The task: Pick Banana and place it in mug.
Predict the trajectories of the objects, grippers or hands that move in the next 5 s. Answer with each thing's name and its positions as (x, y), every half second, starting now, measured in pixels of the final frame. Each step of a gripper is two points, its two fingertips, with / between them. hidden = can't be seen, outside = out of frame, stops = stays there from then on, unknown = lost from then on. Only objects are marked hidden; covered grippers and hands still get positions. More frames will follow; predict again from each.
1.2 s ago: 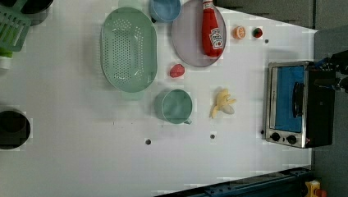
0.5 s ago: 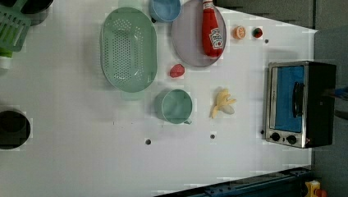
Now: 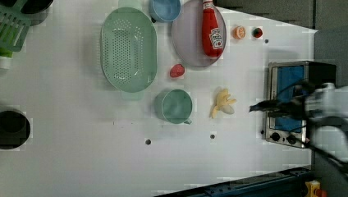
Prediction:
peeled yellow toy banana: (223, 103) (223, 103) (228, 104) (236, 105) (245, 106) (278, 93) (250, 105) (211, 115) (195, 110) (183, 108) (176, 106)
black robot gripper: (250, 109)/(267, 115) (228, 110)/(239, 114) (223, 112)/(230, 114) (230, 114)/(236, 115) (238, 115)/(243, 116) (278, 104)/(279, 106) (247, 117)/(249, 119) (202, 126)/(207, 128) (187, 120)/(192, 121) (180, 115)/(184, 117) (198, 108)/(204, 110)

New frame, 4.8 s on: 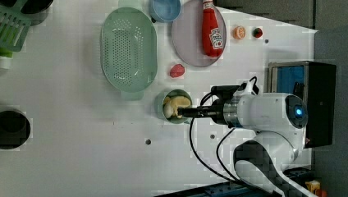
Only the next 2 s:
black robot gripper: (178, 111)/(183, 113) (229, 103)/(236, 104) (296, 93)/(305, 95) (339, 93)/(345, 95) (341, 97)/(346, 99)

